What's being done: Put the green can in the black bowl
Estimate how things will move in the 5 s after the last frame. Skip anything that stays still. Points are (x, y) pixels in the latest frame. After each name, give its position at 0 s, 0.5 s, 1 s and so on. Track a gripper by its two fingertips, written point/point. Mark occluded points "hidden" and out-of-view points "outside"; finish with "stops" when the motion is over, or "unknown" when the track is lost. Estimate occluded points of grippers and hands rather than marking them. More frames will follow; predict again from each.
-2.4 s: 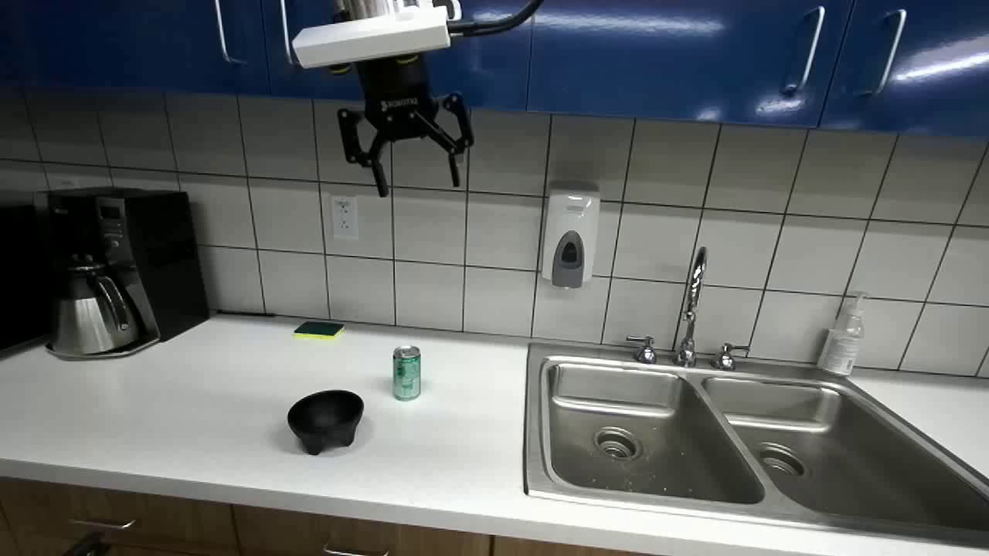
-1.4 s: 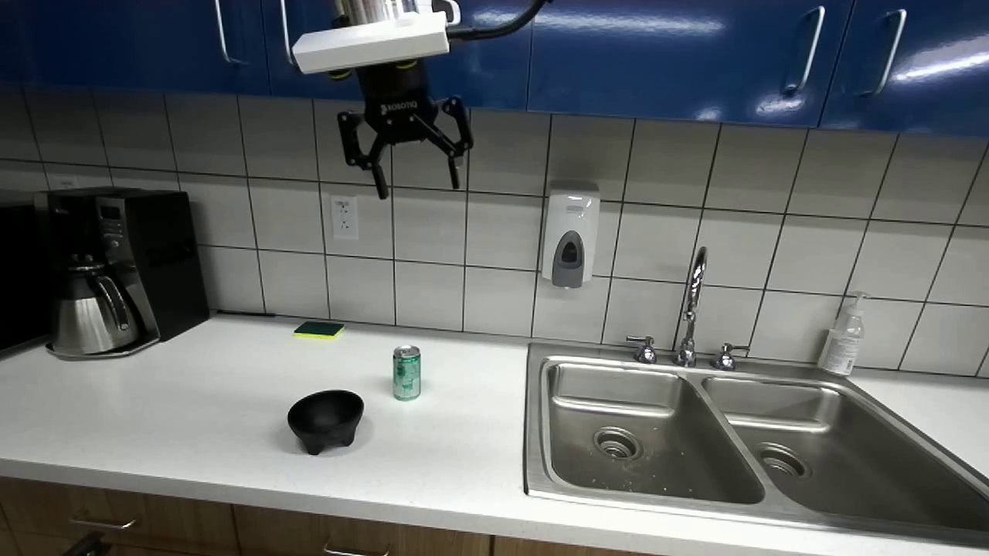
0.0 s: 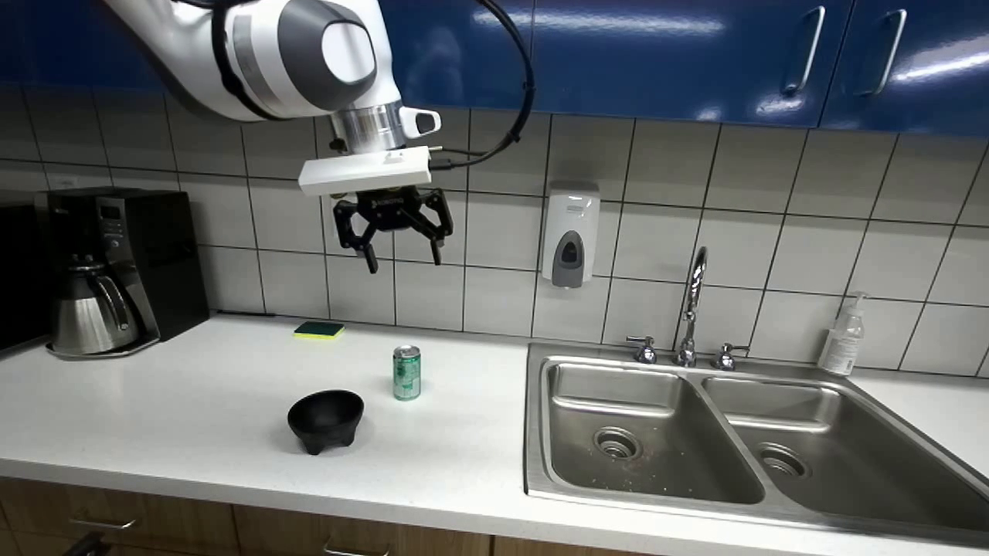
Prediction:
gripper: (437, 261)/(378, 271) (433, 287)/(378, 296) (425, 309)/(373, 316) (421, 320)/(372, 326) (423, 330)/(377, 336) (425, 342)/(380, 347) (421, 353)/(377, 357) (423, 362)/(380, 366) (424, 369)/(381, 373) (427, 373)/(386, 376) (424, 376)/(395, 378)

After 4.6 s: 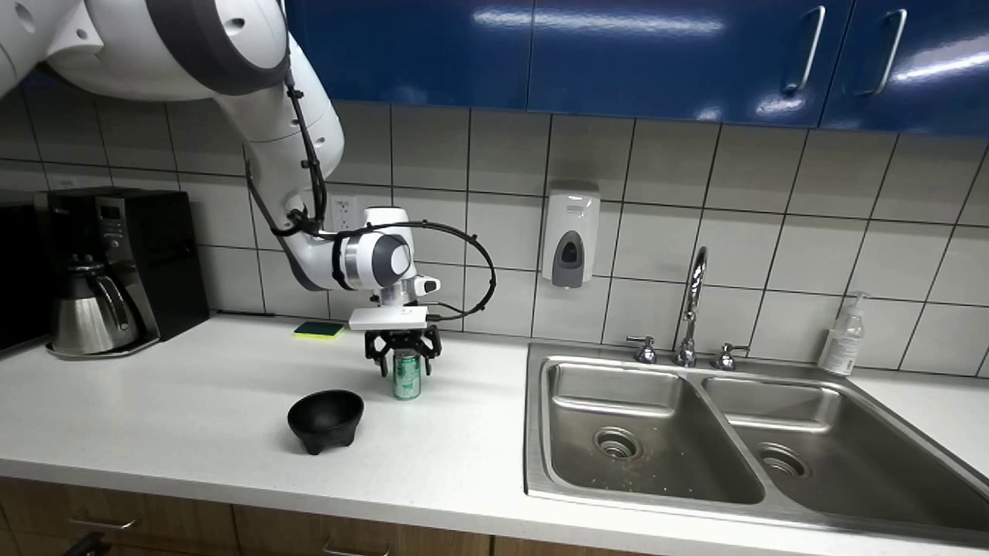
green can: (406, 372) (408, 372) (410, 372) (410, 358) (400, 350) (386, 347) (374, 346) (359, 350) (340, 361) (329, 372) (327, 385)
gripper: (427, 373)/(386, 376) (424, 376)/(396, 378) (425, 374)/(397, 376) (425, 361)/(397, 363) (419, 351)/(391, 354) (403, 349)/(373, 352) (393, 348)/(362, 352) (378, 351)/(344, 356) (359, 363)/(324, 369) (349, 372)/(313, 378) (343, 382)/(306, 389)

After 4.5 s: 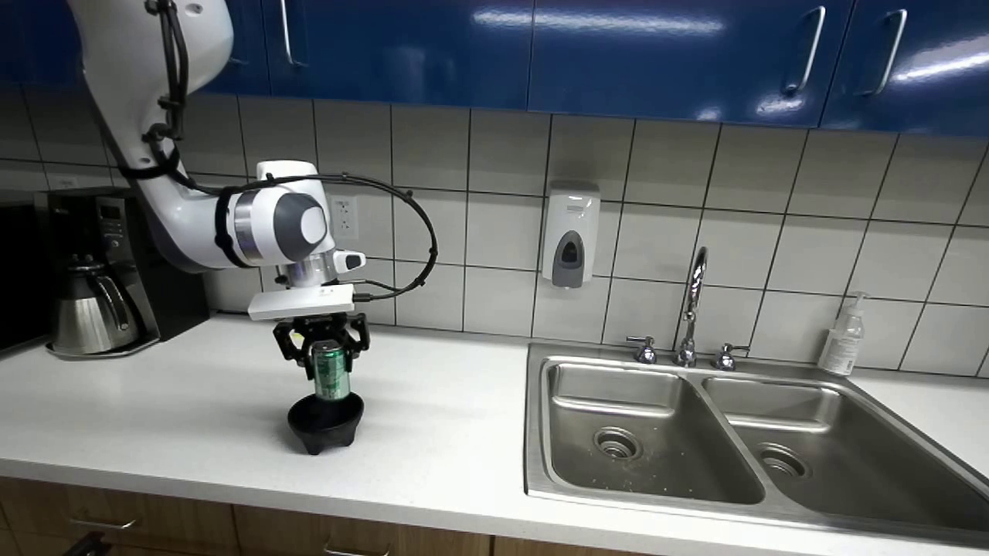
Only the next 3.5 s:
green can: (329, 371) (327, 384) (325, 397) (323, 409) stops
gripper: (350, 372)/(313, 378) (343, 381)/(307, 388) (340, 400)/(303, 407) (344, 404)/(298, 412) (349, 394)/(296, 404) (350, 370)/(297, 379) (339, 348)/(283, 359) (321, 341)/(260, 353)

